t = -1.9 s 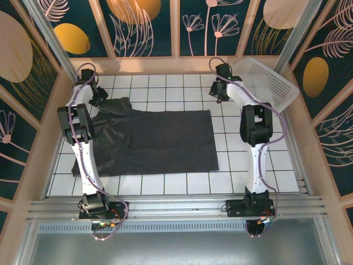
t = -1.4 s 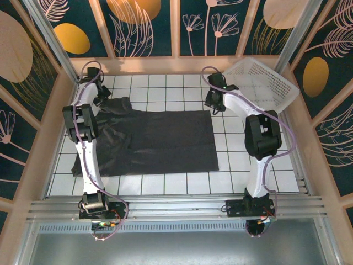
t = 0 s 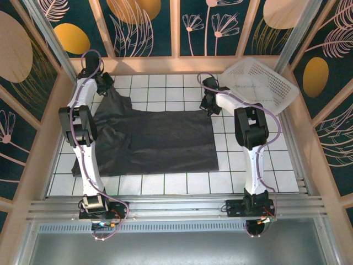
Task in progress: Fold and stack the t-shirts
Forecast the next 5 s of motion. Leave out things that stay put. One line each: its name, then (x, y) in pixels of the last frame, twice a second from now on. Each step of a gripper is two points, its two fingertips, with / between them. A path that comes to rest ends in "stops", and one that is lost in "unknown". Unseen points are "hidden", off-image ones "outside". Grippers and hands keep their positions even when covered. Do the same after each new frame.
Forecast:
dark grey t-shirt: (145, 139) (145, 139) (145, 139) (145, 139) (145, 139) (145, 139) (147, 138) (149, 136) (150, 143) (150, 147) (150, 148)
robot's left gripper: (108, 86)/(108, 86) (112, 83)/(112, 83) (112, 84)/(112, 84) (112, 84)/(112, 84) (112, 84)/(112, 84) (112, 84)/(112, 84) (113, 80)/(113, 80) (112, 93)/(112, 93) (91, 123)/(91, 123) (89, 148)/(89, 148) (90, 165)/(90, 165)
robot's right gripper: (209, 109)/(209, 109) (217, 108)/(217, 108) (205, 109)/(211, 112) (208, 109)/(211, 110) (206, 108)/(212, 111) (208, 111)/(209, 111) (214, 106)/(214, 106) (214, 107)/(214, 107) (216, 121)/(216, 121) (219, 134)/(219, 134) (219, 132)/(223, 133)

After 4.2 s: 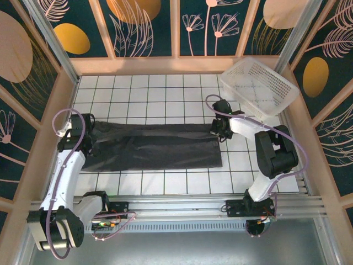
dark grey t-shirt: (150, 146) (150, 148) (150, 149) (150, 148) (150, 146) (149, 141) (151, 134) stops
robot's left gripper: (89, 137)/(89, 137) (88, 153)/(88, 153) (90, 166)/(90, 166) (87, 157)/(93, 147) (87, 137)/(92, 129) (91, 126)/(91, 126) (91, 114)/(96, 110) (114, 129)/(119, 126) (112, 129)/(119, 126) (117, 129)/(117, 129) (125, 136)/(125, 136)
robot's right gripper: (218, 133)/(218, 133) (219, 133)/(219, 133) (215, 129)/(219, 130) (212, 136)/(212, 136) (213, 131)/(213, 131) (213, 124)/(213, 124) (204, 105)/(209, 107) (179, 116)/(185, 117) stops

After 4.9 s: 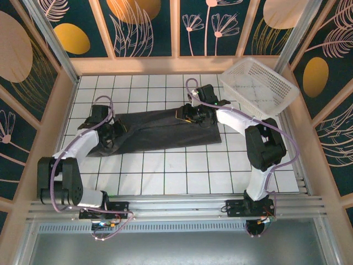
robot's left gripper: (123, 131)/(123, 131) (132, 152)/(137, 148) (107, 140)/(113, 133) (90, 127)/(97, 120) (92, 119)/(92, 119) (88, 117)/(89, 115) (83, 126)/(89, 120) (96, 148)/(101, 142) (95, 141)/(100, 136) (97, 141)/(100, 138) (96, 134)/(96, 134)
robot's right gripper: (177, 116)/(182, 118) (177, 117)/(182, 119) (174, 119)/(178, 121) (193, 108)/(197, 110) (204, 114)/(208, 116) (208, 116)/(209, 117) (196, 110)/(202, 111) (187, 115)/(193, 117) (184, 116)/(189, 117) (180, 116)/(185, 118) (180, 114)/(184, 116)

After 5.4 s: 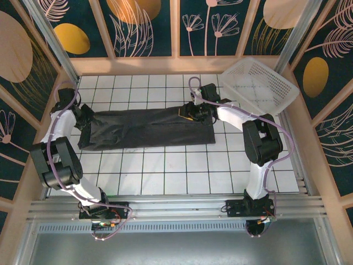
dark grey t-shirt: (147, 128) (147, 128) (147, 128) (156, 126) (170, 128) (176, 131) (176, 131) (176, 131) (175, 131) (175, 130) (175, 120)
robot's left gripper: (90, 119)/(90, 119) (82, 129)/(89, 123) (98, 121)/(99, 119) (111, 115)/(113, 113) (162, 88)/(163, 86) (175, 85)/(180, 78) (167, 96)/(174, 91) (147, 170)/(155, 166) (152, 181)/(160, 177) (156, 180)/(156, 180) (159, 145)/(159, 145)
robot's right gripper: (180, 114)/(184, 116) (182, 113)/(186, 115) (197, 106)/(199, 107) (207, 117)/(208, 118) (203, 159)/(205, 159) (186, 162)/(191, 163) (201, 161)/(209, 162) (201, 174)/(208, 174) (195, 180)/(195, 180) (195, 181)/(195, 181) (194, 144)/(194, 144)

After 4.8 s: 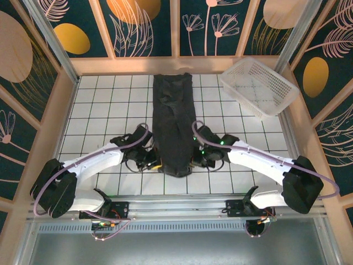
dark grey t-shirt: (174, 125) (175, 111) (175, 109) (175, 109) (175, 109) (176, 111) (177, 114) (178, 118) (178, 116) (179, 114) (174, 111)
robot's left gripper: (160, 166)/(160, 166) (160, 121)/(160, 121) (153, 116)/(161, 109) (146, 140)/(153, 133) (156, 141)/(159, 137) (156, 140)/(156, 140) (151, 161)/(151, 161) (154, 128)/(154, 128) (162, 92)/(164, 88) (156, 112)/(162, 104) (180, 134)/(186, 124)
robot's right gripper: (193, 164)/(194, 164) (194, 118)/(194, 119) (188, 106)/(195, 109) (199, 122)/(208, 126) (194, 136)/(200, 141) (195, 136)/(195, 136) (194, 163)/(194, 163) (195, 133)/(195, 133) (199, 97)/(203, 101) (205, 90)/(215, 97) (209, 118)/(218, 126)

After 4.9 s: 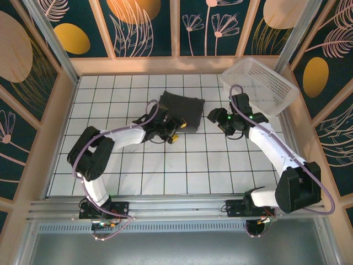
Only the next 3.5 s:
dark grey t-shirt: (180, 112) (150, 106) (121, 100) (103, 96) stops
robot's left gripper: (178, 136)/(184, 125) (183, 128)/(183, 127) (131, 109)/(131, 108) (109, 113)/(114, 104) (104, 94)/(114, 78) (88, 140)/(106, 131) (87, 123)/(105, 115) (88, 126)/(107, 119)
robot's right gripper: (210, 118)/(218, 126) (211, 115)/(218, 123) (209, 112)/(217, 120) (198, 107)/(206, 113) (207, 85)/(218, 95) (232, 115)/(250, 121) (235, 107)/(254, 111) (237, 111)/(256, 115)

